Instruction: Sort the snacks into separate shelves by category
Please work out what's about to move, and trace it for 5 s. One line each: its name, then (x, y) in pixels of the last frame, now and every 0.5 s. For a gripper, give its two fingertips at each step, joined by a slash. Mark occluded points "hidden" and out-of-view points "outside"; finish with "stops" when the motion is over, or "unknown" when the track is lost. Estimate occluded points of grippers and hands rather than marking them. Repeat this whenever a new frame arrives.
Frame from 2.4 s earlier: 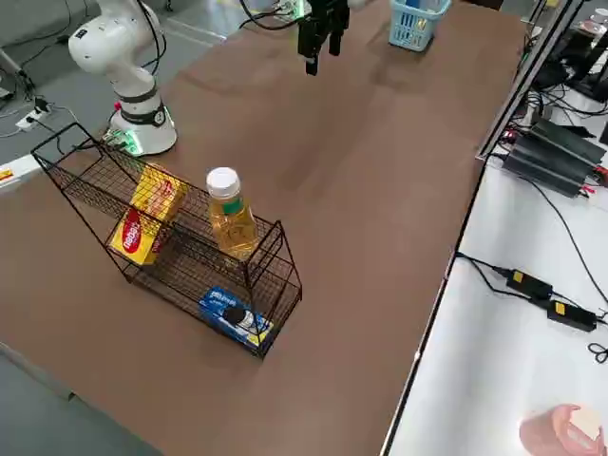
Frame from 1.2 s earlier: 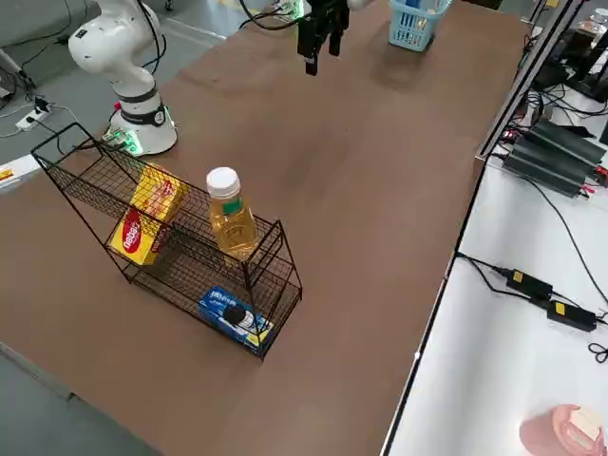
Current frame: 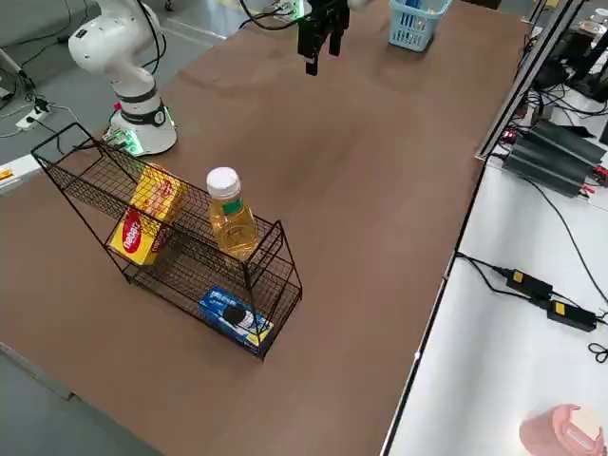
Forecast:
blue Oreo box: (412, 9) (412, 7) (412, 6) hidden hidden hidden hidden (395, 28) (378, 49) (363, 67) (353, 78)
robot's left gripper: outside outside outside outside outside outside outside (408, 9)/(397, 2) (389, 36)/(378, 28) (373, 51)/(361, 44) (356, 65)/(343, 58)
robot's right gripper: (312, 73)/(333, 55) (312, 73)/(333, 55) (312, 73)/(333, 55) (312, 73)/(333, 55) (312, 73)/(333, 55) (312, 73)/(333, 55) (312, 73)/(333, 55) (312, 74)/(333, 56) (309, 79)/(332, 61) (306, 94)/(330, 75) (309, 98)/(332, 79)

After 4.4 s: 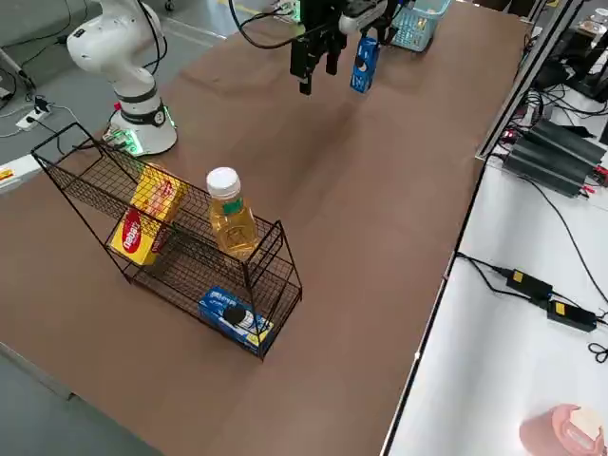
blue Oreo box: (365, 65) (355, 76) (346, 87) (340, 93) stops
robot's left gripper: (376, 48)/(364, 41) (359, 63)/(347, 57) (351, 70)/(338, 63) (350, 77)/(337, 71) (355, 77)/(333, 67) (358, 70)/(336, 60) (387, 39)/(363, 31) outside outside outside outside
robot's right gripper: (306, 92)/(330, 74) (309, 96)/(332, 77) (310, 104)/(332, 85) (310, 104)/(333, 85) (311, 104)/(333, 85) (311, 105)/(333, 85) (329, 94)/(346, 75) (362, 72)/(378, 57) (371, 56)/(392, 48) (365, 50)/(393, 47) (363, 46)/(392, 44)

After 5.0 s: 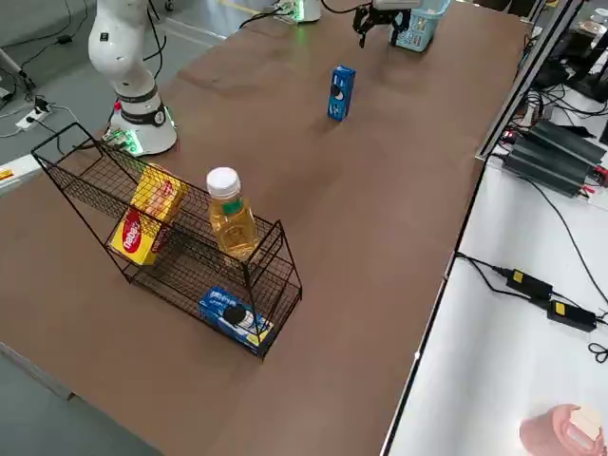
robot's left gripper: outside outside (437, 3)/outside (432, 11)/(416, 5) (429, 16)/(413, 11) (426, 19)/(411, 15) (423, 21)/(413, 18) (421, 20)/(418, 19) (424, 19)/(420, 18) outside outside
robot's right gripper: (363, 46)/(392, 44) (361, 42)/(391, 43) (344, 44)/(371, 48) (341, 53)/(368, 58) (344, 63)/(371, 67) (343, 69)/(369, 75) (340, 71)/(366, 76) (338, 71)/(364, 77) (337, 70)/(362, 76) (334, 69)/(360, 74) (332, 69)/(357, 75)

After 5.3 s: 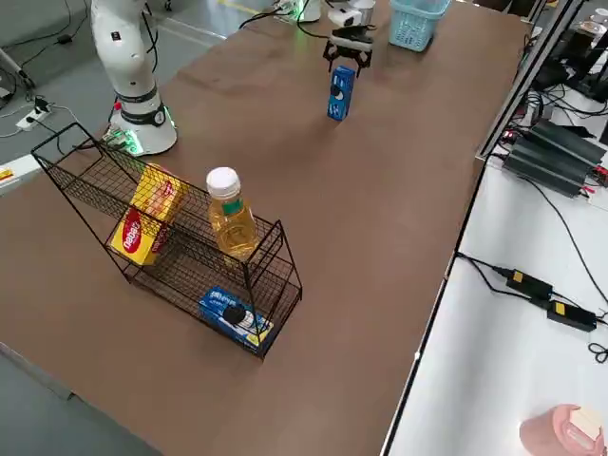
blue Oreo box: (341, 93) (341, 93) (341, 93) (341, 93) (341, 93) (342, 93) (342, 95) (338, 99) (321, 113) (300, 131) (281, 161)
small yellow wafer box: hidden hidden hidden hidden hidden hidden hidden (424, 1) (418, 13) (409, 30) (394, 54)
robot's left gripper: outside outside outside outside outside outside outside outside outside (415, 20)/(412, 18) (401, 41)/(397, 40)
robot's right gripper: (331, 71)/(357, 76) (332, 72)/(357, 76) (332, 75)/(357, 80) (332, 75)/(357, 80) (332, 75)/(356, 79) (335, 77)/(354, 81) (338, 80)/(353, 81) (335, 85)/(350, 86) (319, 97)/(332, 98) (306, 117)/(315, 117) (295, 147)/(301, 146)

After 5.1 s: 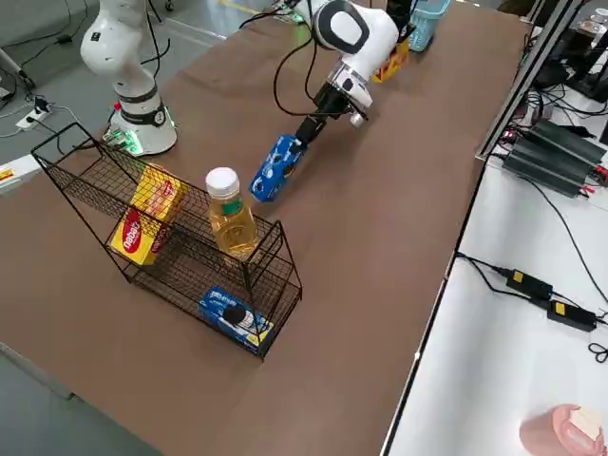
blue Oreo box: (277, 167) (262, 190) (246, 213) (233, 227) (219, 238) (206, 249) (198, 258) (198, 264) (200, 267) (203, 268) (203, 271)
small yellow wafer box: (390, 59) (371, 81) (352, 104) (347, 109) stops
robot's left gripper: (394, 49)/(390, 47) (361, 78)/(357, 77) (355, 93)/(351, 92) (351, 99)/(347, 98) (351, 103)/(345, 101) (356, 103)/(342, 99) (372, 87)/(353, 83) (408, 58)/(386, 56) (437, 22)/(412, 18) outside outside
robot's right gripper: (293, 152)/(298, 152) (284, 177)/(287, 176) (264, 205)/(268, 203) (257, 215)/(261, 212) (240, 218)/(245, 215) (226, 228)/(231, 224) (219, 237)/(224, 233) (214, 245)/(220, 239) (216, 242)/(225, 235) (221, 239)/(232, 233) (241, 222)/(253, 217)

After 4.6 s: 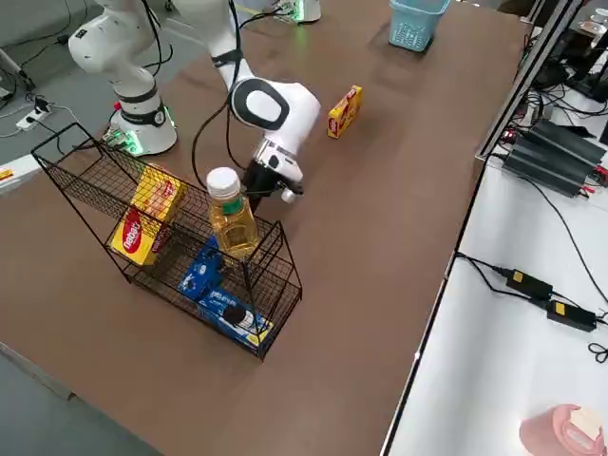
robot's right gripper: (225, 235)/(236, 230) (245, 218)/(257, 213) (285, 181)/(304, 171) (317, 153)/(341, 140) (334, 136)/(360, 121) (336, 146)/(355, 124) (335, 141)/(357, 122) (337, 134)/(360, 115) (340, 123)/(366, 112) (327, 124)/(354, 124) (318, 129)/(344, 131)

